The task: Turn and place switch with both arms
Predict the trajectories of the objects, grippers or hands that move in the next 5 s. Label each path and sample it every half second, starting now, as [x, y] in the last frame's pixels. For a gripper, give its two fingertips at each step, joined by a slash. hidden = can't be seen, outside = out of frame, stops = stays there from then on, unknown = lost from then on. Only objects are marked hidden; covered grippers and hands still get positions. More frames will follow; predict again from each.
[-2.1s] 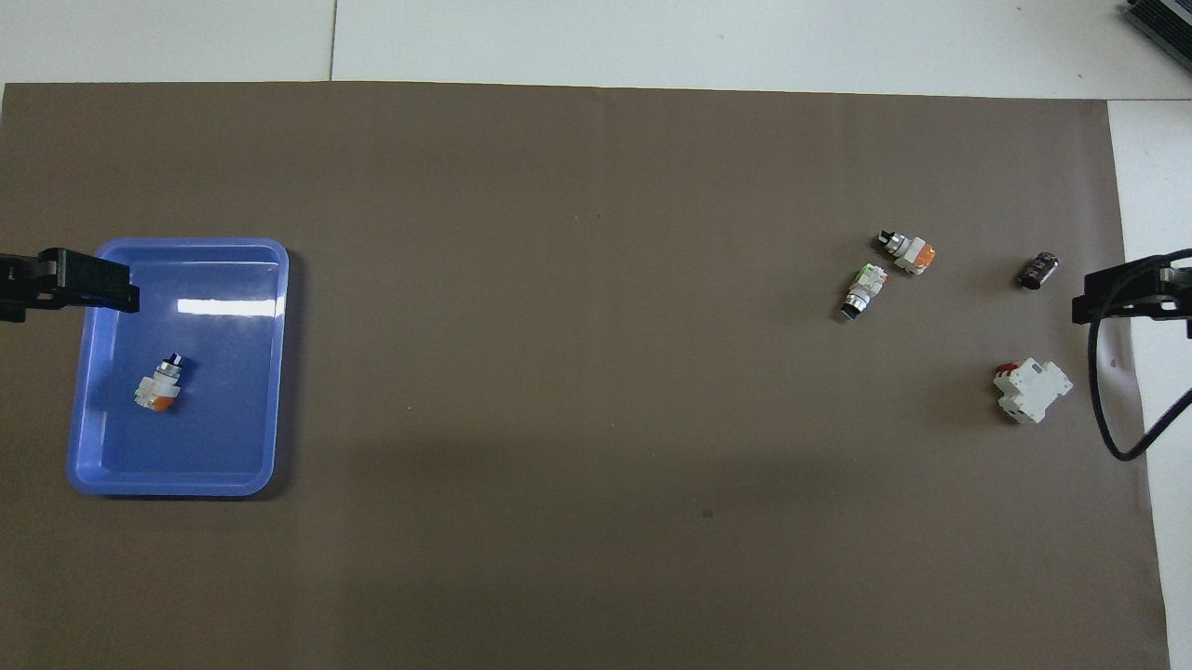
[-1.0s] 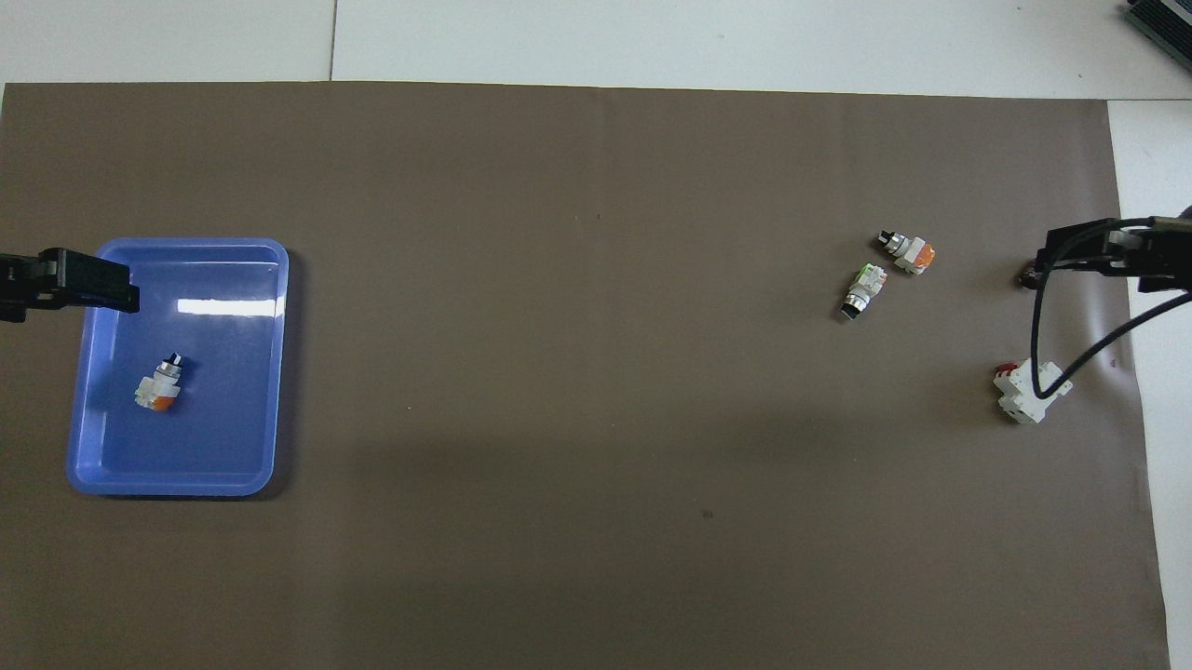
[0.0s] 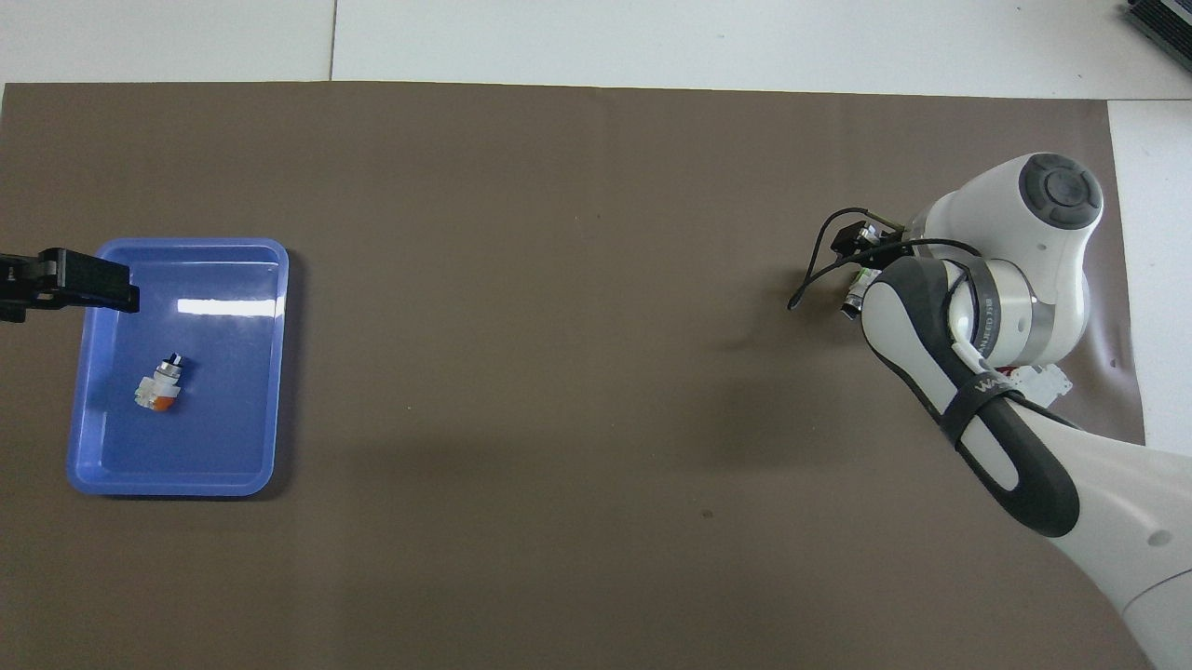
white and green rotary switch: [862, 290] [862, 290] [863, 290] [856, 278] [771, 258] [603, 254] [470, 285] [423, 308] stops
robot's left gripper: [126, 298]/[17, 307] [126, 298]/[17, 307] [126, 298]/[17, 307] [126, 298]/[17, 307] [126, 298]/[17, 307] [126, 298]/[17, 307] [137, 298]/[29, 306] [246, 277]/[165, 291] [309, 293]/[256, 290] [370, 297]/[327, 286] [393, 305]/[356, 290]
robot's right gripper: [891, 295]/[836, 261] [886, 306]/[833, 273] [881, 305]/[837, 277] [859, 290]/[842, 276] [772, 260]/[762, 236] [580, 272]/[576, 242] [435, 296]/[438, 263] [405, 322]/[407, 290] stops

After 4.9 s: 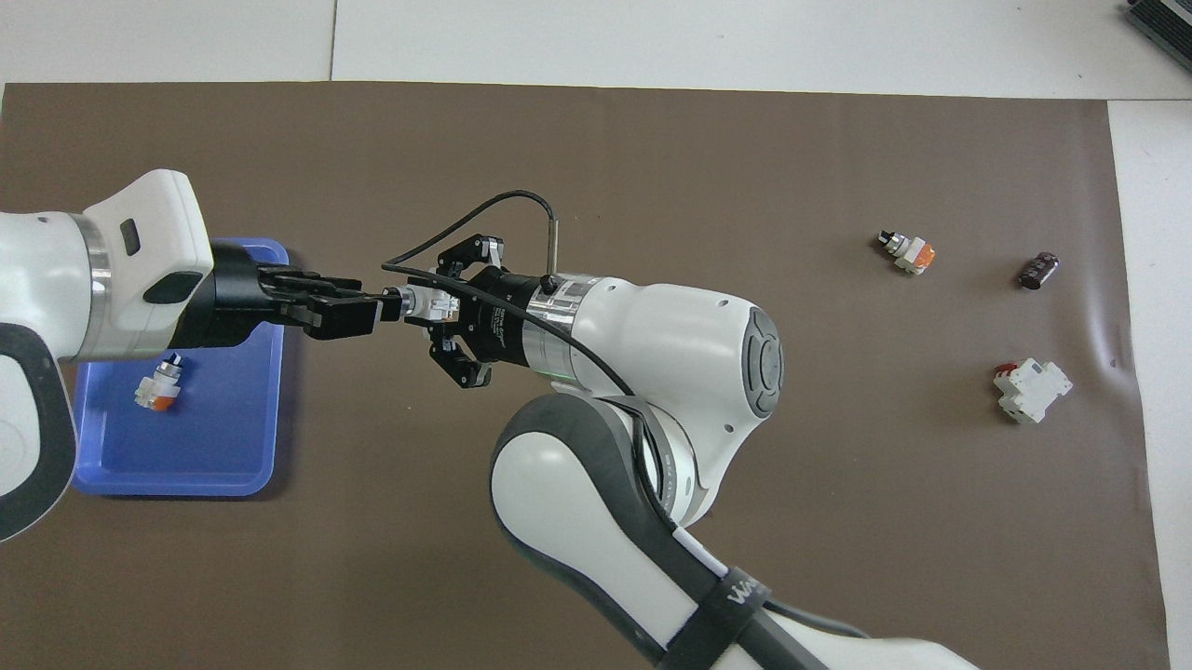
white and green rotary switch: [423, 303] [423, 303] [424, 304] [425, 305] [426, 305] [427, 305] [430, 306] [436, 307] [438, 307] [444, 303] [449, 296]
robot's left gripper: [393, 304]/[355, 289] [395, 306]/[362, 290] [406, 307]/[380, 293] [401, 311]/[385, 301] [393, 308]/[387, 304] [395, 308]/[388, 305] [401, 306]/[394, 306] [410, 306]/[403, 309] [412, 304]/[407, 311] [416, 295]/[414, 304] [420, 285]/[420, 295]
robot's right gripper: [409, 315]/[412, 283] [409, 315]/[412, 283] [410, 315]/[413, 283] [412, 315]/[415, 284] [413, 316]/[415, 284] [413, 316]/[416, 284] [417, 315]/[420, 284] [424, 317]/[427, 285] [425, 318]/[428, 287] [430, 313]/[433, 282] [434, 307]/[438, 275]

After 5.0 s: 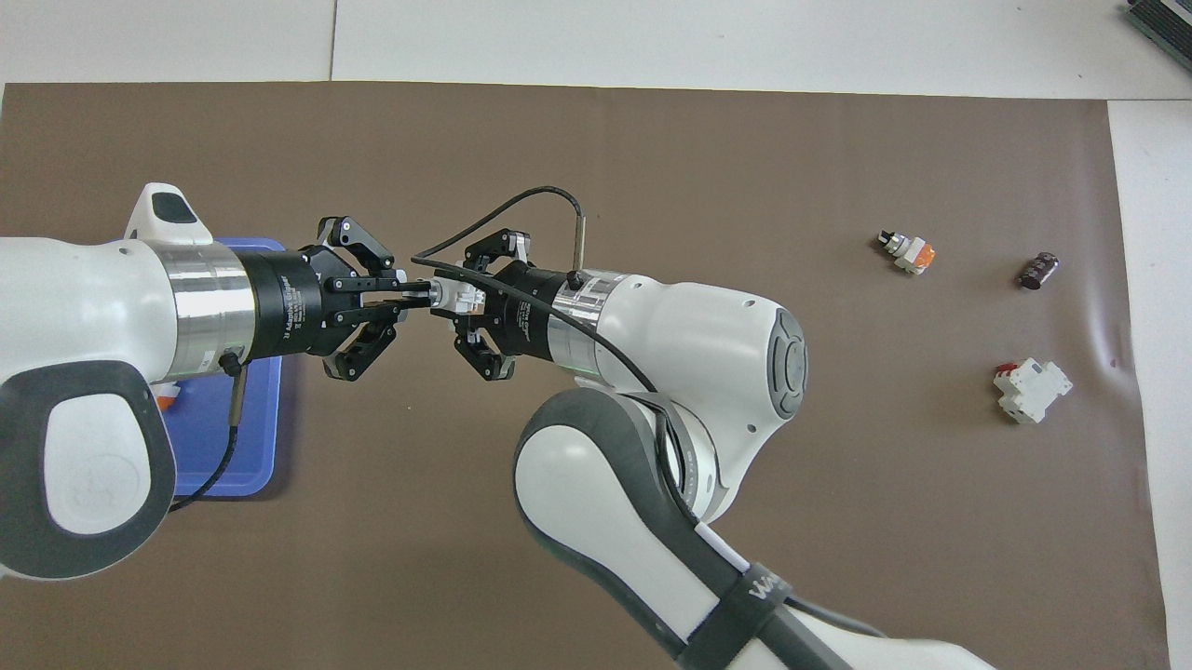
white and green rotary switch: [449, 296] [447, 297] [432, 303] [430, 299] [361, 291] [232, 313] [186, 351] [188, 380] [203, 394] stops
robot's left gripper: [420, 286]/[420, 295] [420, 285]/[420, 295] [446, 296]/[446, 305] [441, 293]/[442, 303] [344, 285]/[344, 294] [202, 309]/[199, 317] [154, 351]/[147, 355] [164, 378]/[157, 380] [171, 396]/[163, 397] [178, 390]/[149, 393] [188, 330]/[110, 328]
robot's right gripper: [434, 307]/[438, 275] [434, 307]/[438, 276] [422, 344]/[429, 262] [429, 340]/[435, 251] [431, 341]/[436, 252] [507, 321]/[488, 241] [677, 241]/[636, 182] [891, 232]/[828, 193] [1035, 269]/[953, 243] [1151, 295]/[1057, 267] outside/[1133, 313]

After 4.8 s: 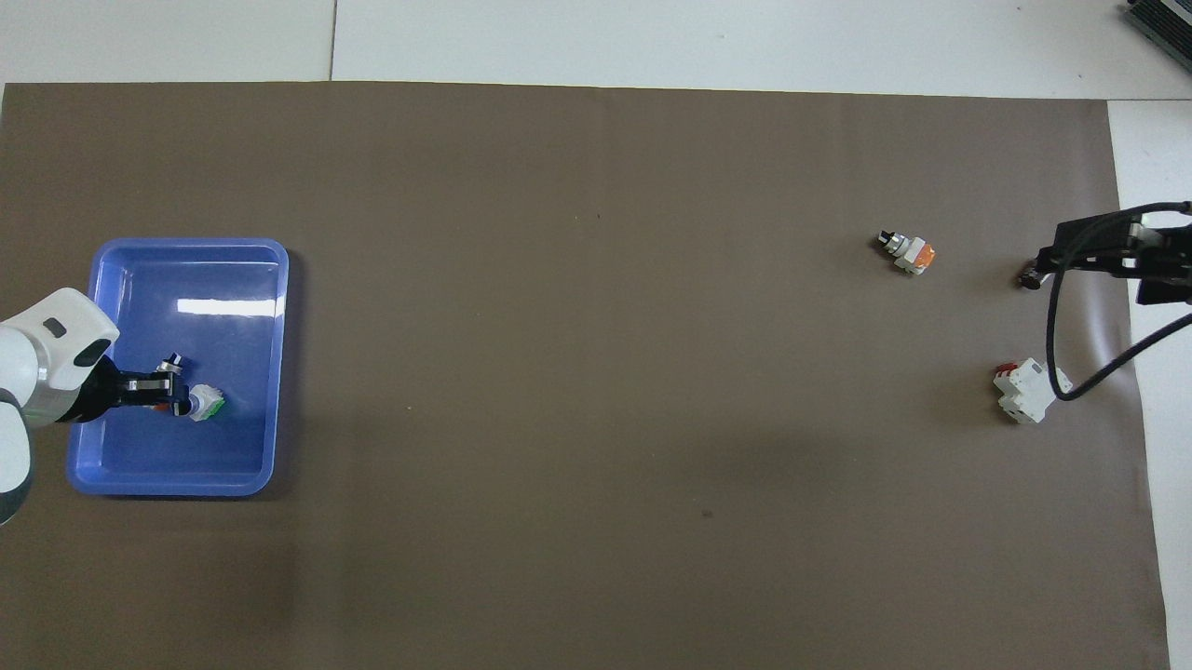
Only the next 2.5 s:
robot's left gripper: [182, 364]/[120, 367] [209, 305]/[126, 300] [208, 301]/[115, 291] [193, 309]/[94, 302] [170, 308]/[64, 301] [168, 308]/[62, 300]
robot's right gripper: outside/[1106, 301] outside/[1126, 314] outside/[1119, 332] outside/[1124, 332] outside/[1110, 336] outside/[1109, 338]

